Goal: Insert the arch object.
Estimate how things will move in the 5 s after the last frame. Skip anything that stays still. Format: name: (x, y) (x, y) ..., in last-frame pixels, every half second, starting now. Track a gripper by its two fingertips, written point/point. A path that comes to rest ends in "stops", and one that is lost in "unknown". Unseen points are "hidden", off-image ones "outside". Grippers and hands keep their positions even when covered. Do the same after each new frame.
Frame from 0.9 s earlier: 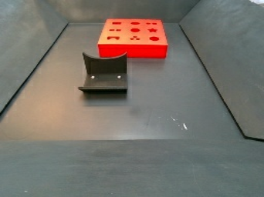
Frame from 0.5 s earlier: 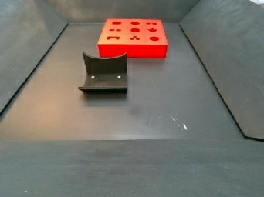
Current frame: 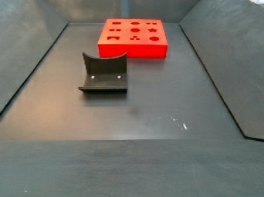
blue-grey arch piece: (125, 1) (120, 7) (119, 8) (118, 10) (115, 12) (115, 14) (111, 15) (112, 18) (112, 20) (112, 22) (113, 24)
robot gripper: outside (123, 3)/(116, 1) (121, 5)/(116, 3) (119, 7)/(116, 5) (116, 9)/(115, 7) (115, 12)/(115, 10) (110, 13)/(112, 11) (110, 16)/(112, 13) (111, 18)/(113, 16) (111, 21)/(113, 18) (111, 22)/(113, 20)

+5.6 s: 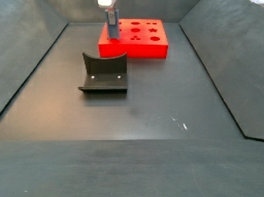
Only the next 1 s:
blue-grey arch piece: (113, 25) (113, 33) (113, 37)
robot gripper: (112, 24)/(113, 21) (112, 32)/(113, 29) (112, 37)/(113, 34)

